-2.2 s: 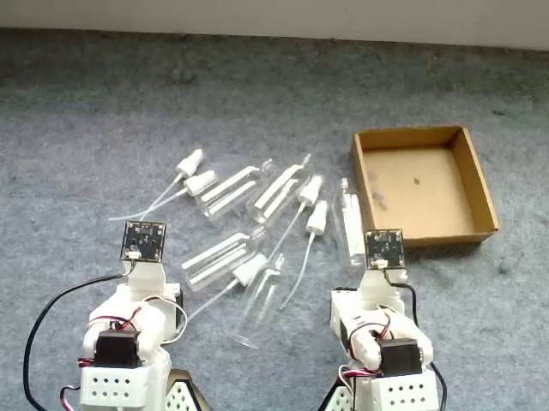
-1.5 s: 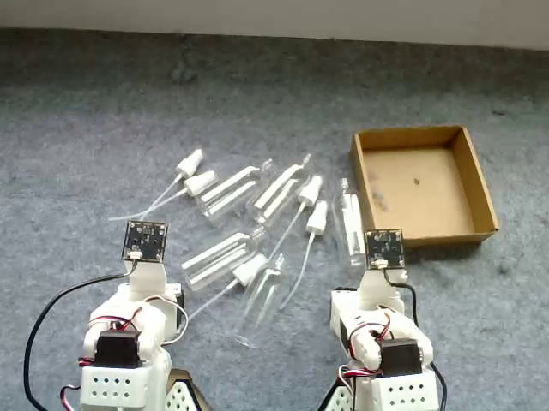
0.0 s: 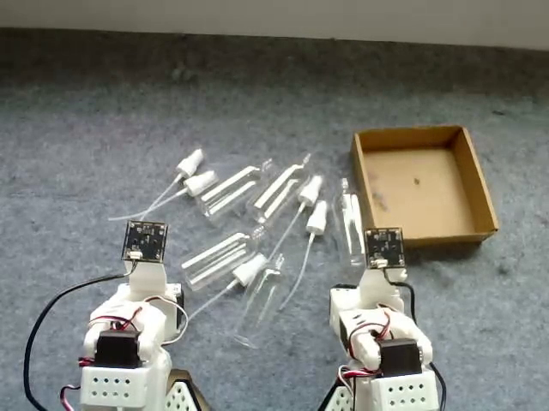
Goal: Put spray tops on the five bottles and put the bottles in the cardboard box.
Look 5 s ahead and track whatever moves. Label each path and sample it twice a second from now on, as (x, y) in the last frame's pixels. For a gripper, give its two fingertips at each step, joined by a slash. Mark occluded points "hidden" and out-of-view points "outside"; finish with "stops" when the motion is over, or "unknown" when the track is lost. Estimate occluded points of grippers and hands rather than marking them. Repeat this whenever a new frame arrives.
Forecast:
right gripper: (355, 287)/(362, 287) (354, 283)/(361, 283) (344, 199)/(350, 200) (357, 210)/(363, 210) (369, 221)/(376, 220) (369, 220)/(388, 218) (348, 217)/(376, 212) (331, 218)/(365, 211) (329, 217)/(368, 209) (326, 222)/(365, 215) (330, 216)/(366, 209)

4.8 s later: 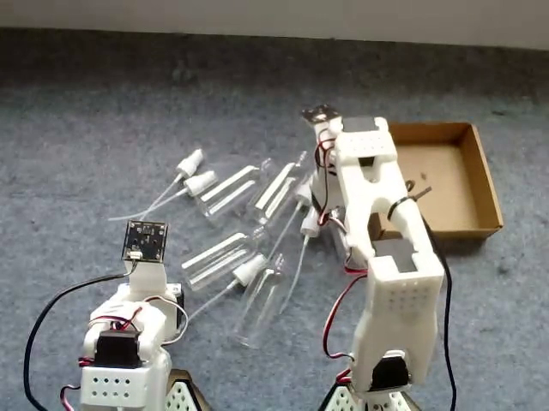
clear plastic bottle: (345, 223) (357, 206) (368, 230) (380, 253) (374, 259) (358, 251) (356, 249) (355, 248) (355, 248) (355, 248) (331, 241)
white spray top with tube: (176, 180) (176, 180) (176, 180) (176, 180) (176, 180) (176, 180) (176, 180) (176, 180) hidden (163, 176) (163, 147)
left gripper: (151, 283)/(158, 283) (151, 283)/(158, 283) (151, 266)/(158, 268) (152, 250)/(158, 254) (141, 225)/(147, 229) (144, 182)/(160, 196) (163, 164)/(186, 179) (176, 158)/(201, 172) (177, 162)/(193, 173) (176, 160)/(190, 170) (174, 117)/(189, 122)
right gripper: (326, 224)/(361, 218) (336, 203)/(374, 195) (349, 232)/(386, 225) (361, 261)/(399, 254) (353, 259)/(392, 254) (337, 254)/(376, 247) (336, 253)/(374, 245) (335, 252)/(373, 244) (335, 252)/(373, 244) (335, 252)/(373, 244) (309, 247)/(347, 235)

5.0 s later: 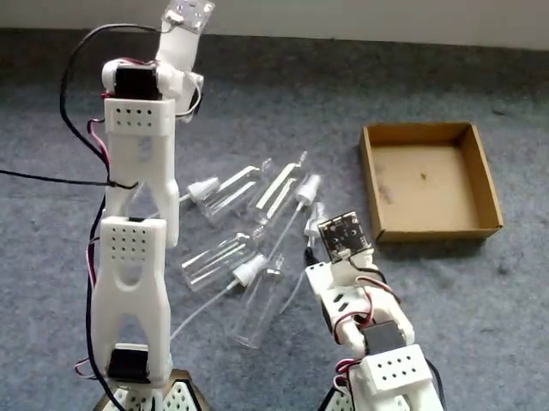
clear plastic bottle: (331, 241) (281, 227) (276, 218) (290, 210) stops
white spray top with tube: (163, 147) (194, 135) (225, 154) (258, 167) (256, 153) (250, 132) (257, 107) (254, 92) (223, 62) (206, 39) (189, 62)
left gripper: (174, 117)/(189, 122) (202, 109)/(218, 115) (238, 94)/(255, 99) (267, 106)/(285, 111) (256, 97)/(277, 101) (238, 82)/(260, 85) (226, 68)/(250, 65) (217, 65)/(241, 59) (190, 67)/(208, 60) (196, 75)/(210, 72) (209, 112)/(220, 116)
right gripper: (309, 247)/(347, 235) (263, 234)/(299, 212) (256, 228)/(293, 205) (269, 220)/(308, 202) stops

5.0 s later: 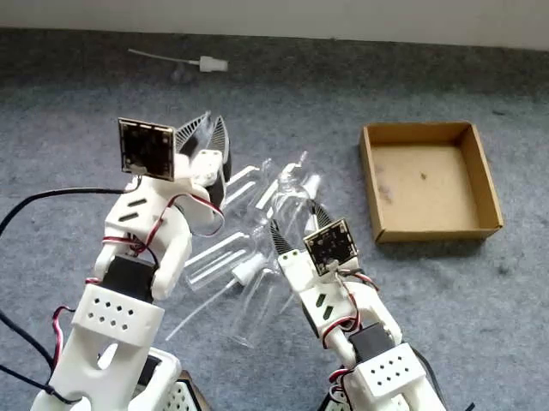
white spray top with tube: hidden hidden hidden (179, 202) (178, 206) (177, 204) (185, 176) (229, 151) (243, 134) (237, 122) (244, 108)
left gripper: (209, 112)/(220, 116) (192, 159)/(210, 163) (188, 177)/(210, 190) (187, 179)/(207, 196) (188, 186)/(205, 203) (189, 186)/(202, 200) (199, 152)/(214, 163) (225, 110)/(245, 113) (226, 89)/(248, 86) (211, 81)/(232, 73) (209, 68)/(234, 58)

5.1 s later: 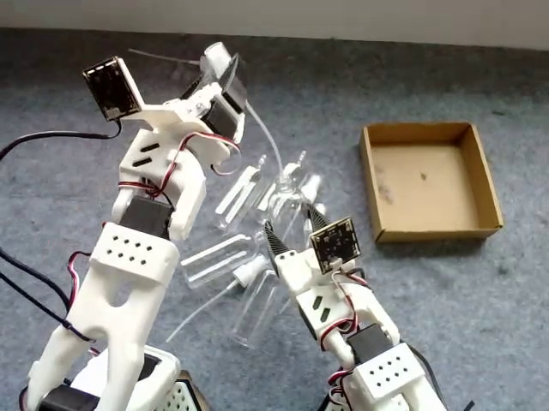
clear plastic bottle: (287, 212) (287, 212) (287, 212) (287, 212) (284, 218) (284, 218) (284, 217) (289, 205) (297, 187) (275, 180) (250, 193)
white spray top with tube: (247, 104) (246, 94) (248, 114) (272, 152) (276, 190) (276, 193) (276, 190) (283, 176) (295, 156) (271, 146) (242, 157)
left gripper: (210, 64)/(237, 54) (207, 57)/(235, 44) (212, 74)/(238, 63) (252, 118)/(278, 111) (259, 168)/(285, 160) (255, 168)/(285, 164) (251, 172)/(296, 174) (243, 198)/(295, 204) (230, 233)/(281, 244) (249, 260)/(275, 267) (254, 266)/(271, 273)
right gripper: (267, 220)/(307, 203) (267, 220)/(307, 203) (267, 220)/(307, 203) (267, 220)/(307, 203) (265, 226)/(303, 202) (265, 226)/(303, 202) (265, 226)/(303, 202) (268, 211)/(309, 190) (273, 185)/(320, 170) (248, 178)/(298, 159) (221, 192)/(266, 165)

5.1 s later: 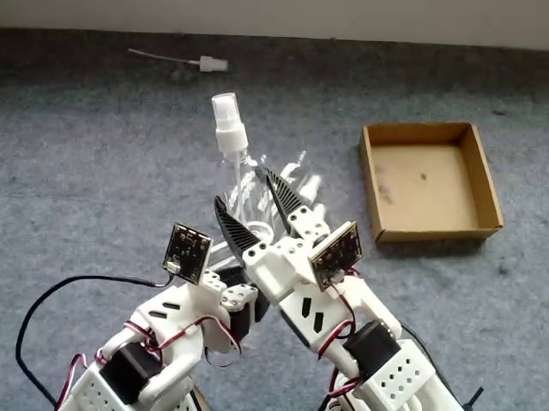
clear plastic bottle: (245, 196) (244, 198) (251, 201) (255, 202) (262, 205) (281, 199) (368, 160) (416, 139) (409, 137) (402, 136) (395, 137)
white spray top with tube: (237, 160) (235, 164) (243, 168) (249, 168) (264, 178) (292, 184) (386, 146) (435, 124) (424, 120) (414, 117) (405, 116)
left gripper: (254, 266)/(270, 274) (249, 254)/(262, 259) (253, 259)/(267, 266) (249, 248)/(263, 255) (220, 226)/(234, 227) (190, 206)/(206, 201) (192, 209)/(207, 204) (194, 208)/(208, 203) (196, 203)/(208, 198) stops
right gripper: (216, 196)/(260, 167) (216, 199)/(258, 169) (224, 202)/(266, 174) (229, 201)/(275, 174) (236, 199)/(286, 178) (259, 190)/(310, 177) (353, 147)/(395, 152) (403, 123)/(438, 140) (395, 124)/(427, 141) (388, 124)/(419, 140) (380, 124)/(413, 138)

